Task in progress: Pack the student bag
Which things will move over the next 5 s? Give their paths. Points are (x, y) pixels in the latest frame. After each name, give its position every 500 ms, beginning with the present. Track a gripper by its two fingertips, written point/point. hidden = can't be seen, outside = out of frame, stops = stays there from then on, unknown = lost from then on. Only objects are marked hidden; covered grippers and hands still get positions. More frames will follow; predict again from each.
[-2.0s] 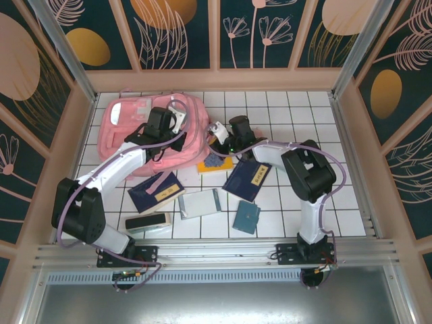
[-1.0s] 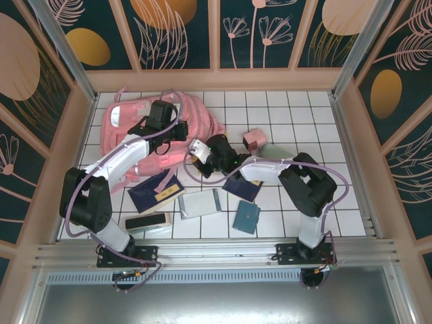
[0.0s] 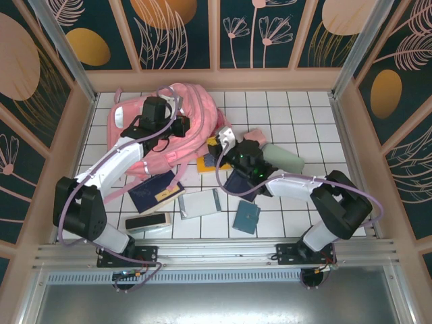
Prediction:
robot's left gripper: (188, 122)/(188, 122) (188, 123)/(188, 123) (182, 122)/(183, 122) (177, 119)/(178, 119) (180, 119)/(181, 119) (181, 119)/(182, 118) stops
robot's right gripper: (208, 141)/(208, 141) (212, 133)/(212, 133) (210, 144)/(210, 144) (208, 145)/(208, 145) (206, 143)/(214, 139) (193, 158)/(202, 153) (197, 153)/(198, 153) (195, 155)/(201, 152) (197, 148)/(197, 148) (196, 154)/(196, 154) (192, 160)/(197, 157)

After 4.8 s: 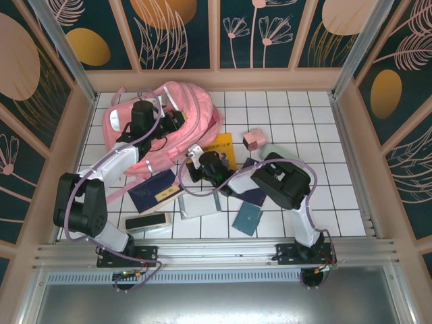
pink backpack: (161, 127) (161, 127) (161, 127) (161, 127) (162, 128) (162, 128) (163, 126) (164, 127) (166, 128) (173, 124) (194, 128)
yellow picture book: (217, 157) (217, 157) (217, 157) (217, 157) (217, 157) (217, 157) (217, 157) (217, 165) (215, 174) stops
robot's left gripper: (183, 116)/(184, 116) (183, 116)/(184, 116) (184, 116)/(184, 116) (184, 117)/(185, 116) (185, 117)/(185, 117) (186, 116)/(186, 116) (185, 114)/(186, 114) (179, 128)/(180, 129) (179, 129)/(179, 129) (172, 112)/(173, 112) (183, 123)/(185, 126)
robot's right gripper: (189, 161)/(190, 161) (198, 155)/(208, 150) (193, 144)/(202, 140) (193, 144)/(198, 142) (194, 148)/(195, 147) (182, 161)/(183, 160) (177, 167)/(186, 158) (234, 113)/(234, 113) (237, 117)/(238, 118) (243, 108)/(247, 110) (231, 109)/(235, 110)

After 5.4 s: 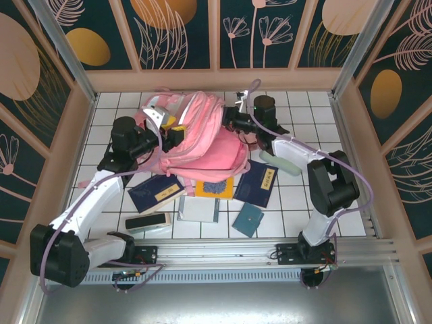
pink backpack: (192, 137) (180, 139) (169, 140) (169, 140) (167, 140) (167, 139) (167, 139) (167, 139) (167, 139) (167, 139) (178, 140)
robot's left gripper: (175, 119)/(185, 127) (183, 100)/(199, 104) (188, 118)/(203, 122) (196, 120)/(197, 120) (182, 107)/(182, 107) (188, 107)/(189, 107) (191, 111)/(192, 111) (191, 110)/(192, 111) (191, 110)/(191, 110) (191, 110)/(192, 110) (189, 101)/(189, 101)
robot's right gripper: (211, 115)/(213, 117) (196, 122)/(197, 124) (192, 126)/(194, 128) (192, 125)/(193, 127) (209, 116)/(223, 120) (245, 123)/(267, 128) (252, 122)/(272, 131) (247, 125)/(260, 143) (250, 134)/(260, 150) (250, 133)/(257, 145) (242, 116)/(254, 125)

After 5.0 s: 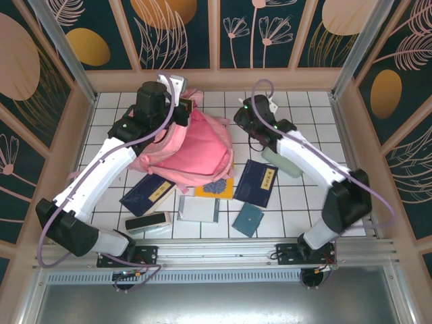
pink backpack: (178, 140) (179, 139) (182, 138) (185, 138) (186, 138) (187, 138) (187, 139) (187, 140) (186, 140) (186, 140) (183, 143)
black and white oblong case: (149, 223) (149, 223) (149, 223) (149, 223) (149, 223) (149, 223) (149, 223) (149, 223) (147, 225) (167, 205) (191, 163)
robot's left gripper: (189, 102)/(190, 102) (187, 97)/(187, 97) (193, 91)/(194, 91) (192, 89)/(193, 89) (196, 91)/(196, 91) (196, 93)/(197, 93) (195, 95)/(196, 95) (195, 96)/(195, 96) (194, 97)/(194, 97) (192, 96)/(192, 97) (188, 98)/(188, 98)
robot's right gripper: (242, 116)/(255, 125) (213, 136)/(225, 139) (175, 121)/(189, 128) (176, 123)/(195, 130) (215, 139)/(233, 128) (176, 210)/(175, 186) (168, 222)/(165, 203) (160, 233)/(155, 217) (156, 230)/(154, 220) (174, 214)/(174, 203) (210, 169)/(216, 162)

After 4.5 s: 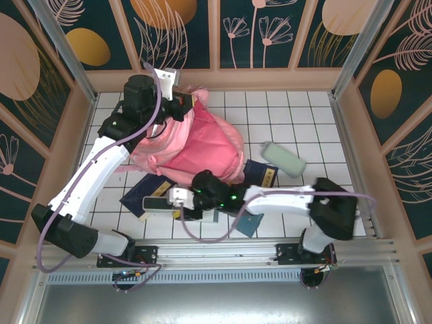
black and white oblong case: (167, 205) (191, 163) (192, 138) hidden hidden hidden hidden hidden hidden hidden hidden
robot's left gripper: (192, 96)/(192, 97) (188, 98)/(188, 98) (191, 100)/(191, 100) (191, 99)/(192, 100) (191, 99)/(192, 100) (193, 97)/(193, 97) (196, 104)/(196, 104) stops
robot's right gripper: (174, 214)/(174, 202) (210, 169)/(216, 161) (186, 135)/(193, 136) (177, 129)/(184, 134) (180, 128)/(195, 132) (238, 114)/(259, 119) (295, 130)/(312, 144) (266, 143)/(289, 148) (269, 155)/(292, 153) (279, 147)/(302, 149) (278, 147)/(300, 154)

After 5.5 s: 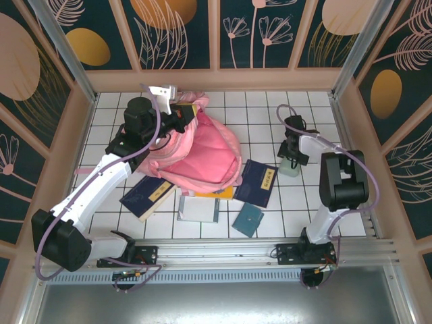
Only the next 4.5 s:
pink backpack: (186, 144) (186, 143) (187, 143) (187, 141) (187, 138) (185, 135) (179, 134) stops
pale green pencil case: (291, 155) (268, 138) (218, 138) (191, 137) (188, 135) hidden hidden hidden hidden hidden
robot's left gripper: (194, 106)/(194, 106) (192, 101)/(193, 101) (192, 94)/(193, 94) (188, 88)/(189, 88) (192, 90)/(192, 90) (193, 86)/(193, 86) (194, 100)/(194, 100) stops
robot's right gripper: (286, 155)/(300, 160) (244, 120)/(259, 124) (192, 150)/(206, 153) (173, 123)/(194, 126) (189, 129)/(211, 128) (228, 145)/(250, 146) (227, 201)/(248, 206) (232, 218)/(251, 224) (239, 219)/(256, 224) (244, 219)/(252, 220)

